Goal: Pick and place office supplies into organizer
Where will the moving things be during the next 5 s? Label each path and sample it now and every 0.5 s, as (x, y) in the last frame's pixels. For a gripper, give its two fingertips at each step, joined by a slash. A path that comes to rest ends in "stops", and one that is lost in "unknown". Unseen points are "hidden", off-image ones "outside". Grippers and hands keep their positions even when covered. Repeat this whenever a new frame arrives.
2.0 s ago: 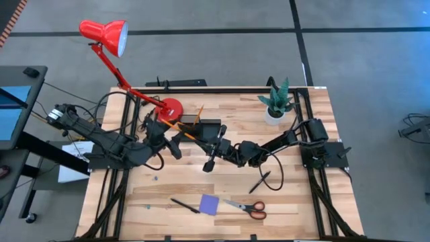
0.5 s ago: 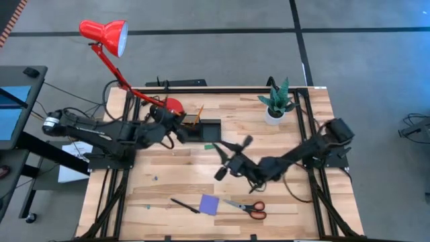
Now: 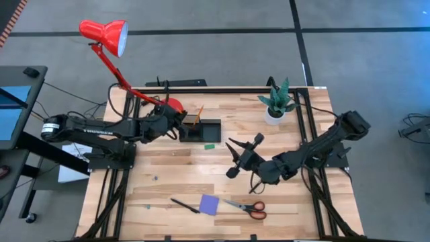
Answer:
black pen: (259, 182) (259, 182) (259, 182) (259, 182) (259, 182) (259, 182) (259, 182) (259, 182) (258, 182) (257, 182) (249, 168)
robot's left gripper: (187, 111)/(187, 111) (183, 114)/(183, 114) (181, 114)/(184, 116) (182, 103)/(189, 108) (185, 106)/(192, 112) (191, 117)/(196, 124) (193, 126)/(197, 134) stops
robot's right gripper: (226, 143)/(228, 140) (224, 139)/(227, 135) (221, 144)/(223, 140) (234, 169)/(235, 165) (253, 189)/(252, 185) (258, 186)/(257, 181) (261, 187)/(259, 178) (260, 189)/(259, 181) (254, 187)/(253, 180) (254, 185)/(253, 179) (245, 174)/(245, 174)

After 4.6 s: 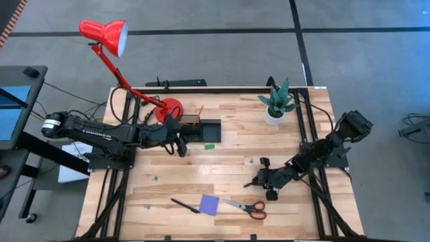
black pen: (257, 182) (247, 164) (236, 147) (213, 130) (186, 116) (184, 114) (183, 113) (185, 115) (187, 119) stops
robot's left gripper: (193, 127)/(197, 135) (194, 126)/(198, 133) (174, 104)/(178, 112) (160, 98)/(163, 106) (156, 98)/(159, 107) (159, 102)/(161, 112) (160, 105)/(161, 115) (161, 105)/(162, 115) (161, 106)/(162, 116) (164, 110)/(166, 120) (174, 145)/(171, 154)
robot's right gripper: (254, 183)/(253, 180) (243, 171)/(243, 171) (230, 149)/(230, 149) (209, 121)/(209, 121) (177, 113)/(177, 113) (175, 109)/(175, 109) (178, 107)/(178, 107) (180, 114)/(180, 113) (179, 119)/(181, 114) (173, 120)/(176, 114) (207, 167)/(205, 162)

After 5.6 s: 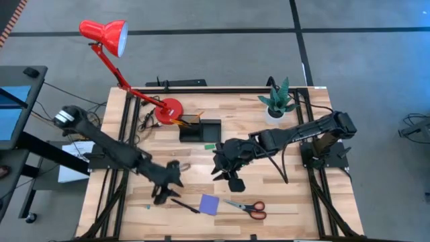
black pen: (185, 206) (185, 206) (185, 206) (185, 206) (185, 206) (185, 206) (186, 204) (183, 193) (182, 180) (185, 172) (189, 163)
purple sticky note pad: (209, 204) (209, 204) (209, 204) (209, 204) (209, 204) (209, 204) (211, 198) (212, 194) stops
robot's left gripper: (184, 188)/(181, 196) (189, 196)/(187, 205) (184, 196)/(182, 206) (188, 197)/(187, 207) (186, 200)/(185, 210) (183, 203)/(182, 212) (184, 201)/(184, 201) (183, 191)/(183, 192) (182, 176)/(183, 177) (182, 165)/(182, 166) (184, 158)/(184, 159)
robot's right gripper: (213, 179)/(212, 174) (211, 171)/(210, 166) (213, 173)/(212, 168) (213, 173)/(212, 168) (214, 173)/(213, 168) (215, 173)/(214, 168) (215, 173)/(214, 168) (211, 173)/(209, 168) (199, 167)/(198, 162) (197, 162)/(195, 152) (188, 166)/(187, 155)

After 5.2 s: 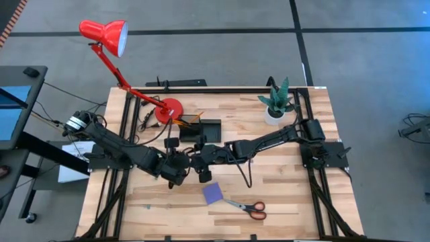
black pen: (190, 159) (188, 158) (188, 158) (188, 158) (189, 158) (189, 158) (189, 158) (187, 154) (179, 138) (177, 120) (179, 115)
robot's left gripper: (185, 158)/(185, 159) (185, 158)/(185, 159) (184, 158)/(184, 159) (185, 157)/(185, 158) (186, 157)/(186, 158) (186, 157)/(186, 158) (188, 156)/(188, 157) (188, 150)/(189, 156) (182, 135)/(186, 143) (169, 121)/(175, 128) (169, 121)/(175, 127)
robot's right gripper: (188, 162)/(187, 152) (192, 160)/(191, 150) (187, 160)/(187, 149) (186, 163)/(186, 157) (186, 160)/(186, 155) (189, 160)/(188, 150) (187, 158)/(186, 152) (188, 154)/(188, 152) (190, 135)/(190, 134) (184, 120)/(184, 119) (180, 117)/(181, 116)

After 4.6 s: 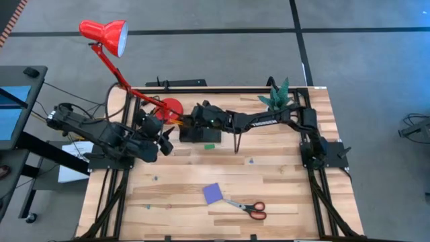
yellow pencil: (181, 124) (181, 124) (181, 123) (180, 112) stops
robot's left gripper: (168, 120)/(174, 127) (169, 121)/(175, 127) (169, 121)/(175, 128) (169, 121)/(175, 128) (170, 125)/(175, 132) (172, 135)/(176, 142) (171, 151)/(172, 151) (158, 140)/(158, 140) (160, 136)/(160, 136) (159, 132)/(159, 132) (159, 131)/(159, 131)
robot's right gripper: (184, 119)/(184, 119) (181, 116)/(181, 116) (181, 119)/(182, 117) (179, 123)/(182, 117) (182, 136)/(184, 129) (217, 177)/(217, 172) (236, 158)/(236, 157) (259, 140)/(259, 140) (258, 146)/(258, 146) (255, 139)/(255, 138) (248, 142)/(250, 136)

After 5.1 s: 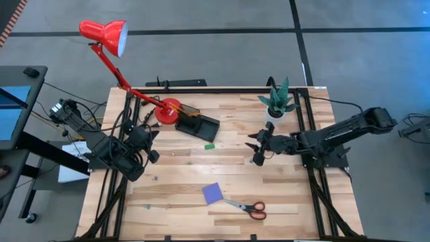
yellow pencil: (180, 110) (180, 110) (180, 110) (180, 110) (180, 110) (182, 113) (190, 111) (194, 111) stops
yellow pencil: (193, 114) (193, 114) (193, 114) (193, 114) (193, 114) (194, 116) (203, 114) (208, 115) stops
black pen: (187, 114) (187, 114) (187, 114) (187, 114) (187, 114) (189, 116) (197, 115) (201, 116) stops
black pen: (184, 115) (184, 115) (184, 115) (184, 115) (184, 115) (186, 117) (194, 117) (199, 117) stops
black desk organizer: (198, 124) (198, 124) (198, 124) (198, 124) (198, 124) (199, 125) (207, 125) (211, 126) stops
robot's left gripper: (159, 131)/(159, 131) (159, 133)/(159, 133) (159, 133)/(159, 133) (159, 133)/(159, 134) (159, 134)/(159, 134) (159, 135)/(159, 135) (159, 136)/(159, 136) (159, 136)/(159, 136) (159, 136)/(159, 136) (162, 138)/(165, 141) (169, 146)/(174, 153)
robot's right gripper: (245, 144)/(247, 137) (235, 151)/(237, 145) (213, 125)/(214, 123) (201, 123)/(201, 123) (206, 128)/(206, 128) (212, 131)/(212, 131) (220, 133)/(220, 133) (228, 133)/(228, 133) (228, 129)/(228, 129) (229, 141)/(229, 141) (248, 150)/(248, 150)

